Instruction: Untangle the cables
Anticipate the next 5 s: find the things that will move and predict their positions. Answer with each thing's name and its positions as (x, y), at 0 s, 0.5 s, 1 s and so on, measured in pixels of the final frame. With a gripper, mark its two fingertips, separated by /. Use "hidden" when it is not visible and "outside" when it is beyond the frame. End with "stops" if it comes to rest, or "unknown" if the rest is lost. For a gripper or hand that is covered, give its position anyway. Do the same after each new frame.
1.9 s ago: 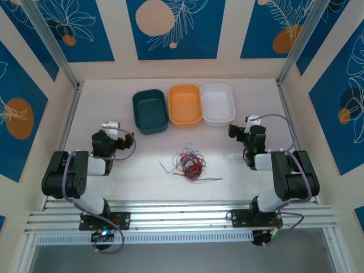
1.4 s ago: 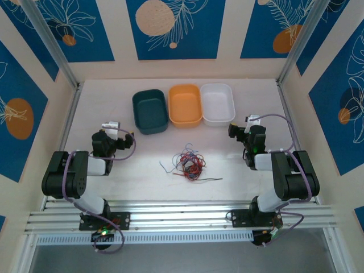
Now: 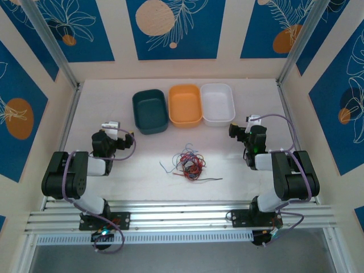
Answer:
red cable: (192, 165) (192, 165) (192, 165) (192, 165) (192, 165) (192, 162) (191, 155) (193, 150) (194, 150) (194, 154) (193, 158)
red cable: (193, 167) (193, 167) (193, 167) (193, 167) (193, 167) (192, 165) (191, 159) (192, 154) (192, 154) (192, 158) (191, 161)
red cable: (192, 164) (192, 164) (192, 164) (192, 164) (192, 164) (192, 162) (192, 156) (194, 151) (195, 151) (194, 154) (193, 157)
black cable: (195, 169) (195, 169) (195, 169) (195, 169) (195, 169) (195, 167) (193, 162) (193, 158) (193, 159) (193, 162) (192, 165)
blue cable: (180, 160) (180, 160) (180, 160) (180, 160) (180, 160) (181, 156) (182, 147) (181, 143) (178, 145) (176, 150) (175, 155)
robot's left gripper: (111, 129)/(129, 132) (101, 122)/(122, 123) (102, 121)/(121, 119) (148, 140)/(166, 143) (164, 151)/(178, 154) (174, 155)/(184, 157) (179, 152)/(180, 152) (163, 145)/(163, 145) (157, 146)/(157, 146) (147, 147)/(160, 148) (163, 140)/(179, 142)
robot's right gripper: (236, 124)/(255, 126) (235, 125)/(254, 126) (239, 117)/(259, 121) (220, 133)/(236, 137) (203, 154)/(211, 156) (196, 164)/(201, 165) (193, 155)/(194, 155) (199, 144)/(200, 144) (196, 147)/(202, 148) (203, 148)/(206, 149) (203, 152)/(205, 152)

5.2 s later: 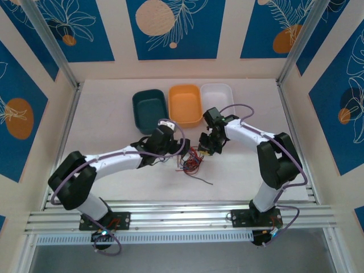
red cable: (193, 159) (193, 159) (192, 158) (190, 156) (191, 147) (197, 138) (198, 141) (199, 144) (193, 147) (184, 149) (179, 151)
red cable: (191, 163) (191, 163) (190, 163) (189, 163) (193, 155) (198, 142) (199, 145) (200, 148) (194, 153) (187, 158) (183, 161)
red cable: (193, 159) (193, 158) (192, 158) (192, 153) (194, 141) (198, 129) (199, 132) (201, 134) (198, 135) (195, 135) (192, 137)
black cable: (192, 167) (192, 166) (192, 166) (191, 166) (193, 158) (197, 143) (199, 144) (200, 145) (194, 148) (185, 152) (182, 154)
blue cable: (174, 157) (174, 157) (173, 157) (174, 157) (174, 157) (174, 157) (175, 162) (176, 166) (173, 163) (168, 158) (165, 157)
robot's left gripper: (168, 140)/(186, 143) (167, 146)/(185, 148) (170, 149)/(182, 150) (172, 153)/(176, 154) (173, 154)/(174, 154) (172, 155)/(172, 155) (164, 145)/(175, 146) (177, 135)/(193, 140) (185, 134)/(201, 139) (182, 145)/(191, 148) (176, 151)/(186, 154)
robot's right gripper: (201, 152)/(204, 153) (197, 150)/(201, 152) (199, 154)/(201, 155) (198, 143)/(198, 143) (204, 124)/(204, 124) (213, 104)/(213, 104) (213, 113)/(213, 113) (210, 117)/(210, 117) (206, 118)/(206, 118) (211, 106)/(211, 106) (224, 87)/(224, 87)

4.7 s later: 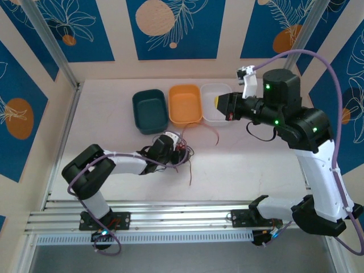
red cable: (180, 150) (179, 151) (177, 151) (176, 152) (175, 152) (175, 152) (174, 152) (174, 151) (165, 145) (169, 142) (178, 144)
red cable: (184, 160) (183, 161) (182, 161) (181, 162) (181, 162) (181, 162) (181, 162) (181, 162) (171, 157) (176, 156) (185, 158)
red cable: (194, 135) (190, 138) (186, 141) (183, 144) (183, 145) (183, 145) (183, 146) (180, 148) (168, 148) (171, 150) (180, 151)
black cable: (182, 154) (182, 154) (182, 154) (181, 154) (181, 154) (181, 155) (180, 155) (180, 155) (170, 151) (174, 150) (184, 152)
blue cable: (166, 156) (165, 157) (163, 158) (162, 159) (161, 159) (160, 159) (159, 159) (159, 160) (152, 161) (155, 164) (162, 167)
robot's left gripper: (178, 150)/(187, 153) (176, 151)/(186, 154) (173, 150)/(186, 155) (161, 142)/(178, 145) (123, 142)/(142, 137) (121, 150)/(138, 142) (120, 152)/(138, 144) (120, 152)/(137, 144) (121, 152)/(138, 144) (137, 142)/(150, 138) (157, 141)/(169, 145)
robot's right gripper: (216, 100)/(216, 100) (223, 90)/(223, 90) (207, 132)/(212, 134) (197, 131)/(202, 132) (172, 129)/(177, 129) (162, 137)/(169, 134) (160, 142)/(167, 138) (164, 146)/(166, 145) (159, 137)/(159, 137) (166, 126)/(166, 126) (177, 129)/(177, 129)

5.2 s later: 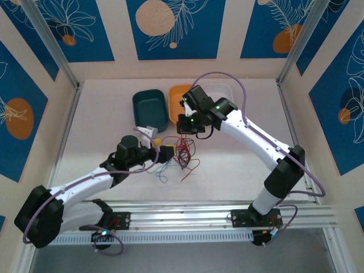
red cable: (180, 144) (185, 144) (197, 135) (215, 119) (222, 108) (224, 105) (218, 99) (219, 107) stops
red cable: (181, 151) (182, 153) (178, 154) (177, 157) stops
blue cable: (163, 168) (162, 165) (162, 159) (163, 155) stops
robot's left gripper: (162, 142)/(175, 147) (177, 149)/(180, 151) (173, 152)/(173, 152) (169, 155)/(172, 156) (160, 148)/(176, 153) (151, 144)/(169, 149) (148, 145)/(166, 150) stops
robot's right gripper: (180, 130)/(180, 130) (181, 131)/(181, 131) (199, 118)/(199, 118) (221, 101)/(221, 101) (223, 92)/(224, 92) (223, 89)/(223, 89) (218, 83)/(218, 83) (215, 95)/(215, 95) (208, 106)/(210, 106) (206, 97)/(212, 98) (203, 109)/(211, 110)

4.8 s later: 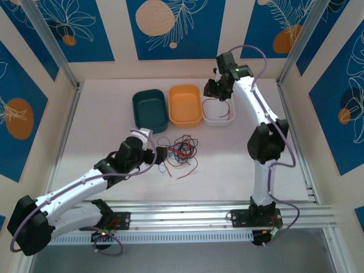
red cable: (185, 156) (185, 156) (185, 156) (184, 151) (183, 145) (183, 138) (184, 125) (185, 112) (187, 95) (206, 81) (216, 84)
robot's left gripper: (145, 144)/(164, 148) (148, 146)/(167, 149) (151, 145)/(169, 147) (151, 145)/(169, 146) (152, 143)/(170, 144) (154, 140)/(172, 141) (157, 145)/(175, 145) (159, 147)/(176, 147) (159, 147)/(177, 148) (156, 143)/(173, 144) (151, 143)/(169, 144)
robot's right gripper: (207, 95)/(215, 97) (192, 139)/(200, 141) (187, 146)/(194, 147) (188, 144)/(188, 144) (185, 134)/(185, 134) (184, 124)/(184, 124) (186, 110)/(186, 110) (189, 93)/(189, 93) (195, 73)/(195, 73) (213, 53)/(213, 53) (225, 55)/(225, 55)

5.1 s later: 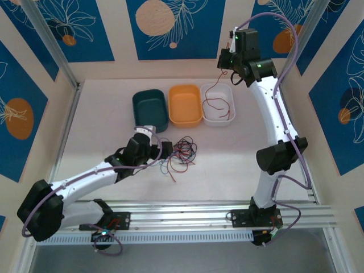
red cable: (217, 86) (217, 89) (217, 96) (216, 103) (216, 106) stops
robot's left gripper: (151, 143)/(169, 144) (150, 144)/(168, 144) (149, 145)/(167, 145) (148, 145)/(167, 146) (148, 146)/(166, 147) (148, 146)/(166, 147) (148, 146)/(166, 147) (147, 146)/(166, 147) (146, 147)/(165, 147) (152, 145)/(168, 147) (160, 147)/(172, 152)
robot's right gripper: (225, 56)/(225, 56) (226, 59)/(226, 59) (228, 70)/(228, 70) (225, 83)/(226, 83) (221, 95)/(221, 95) (217, 105)/(217, 105) (211, 106)/(216, 105) (210, 99)/(216, 99) (206, 112)/(216, 114) (189, 138)/(203, 139) (192, 137)/(213, 140)

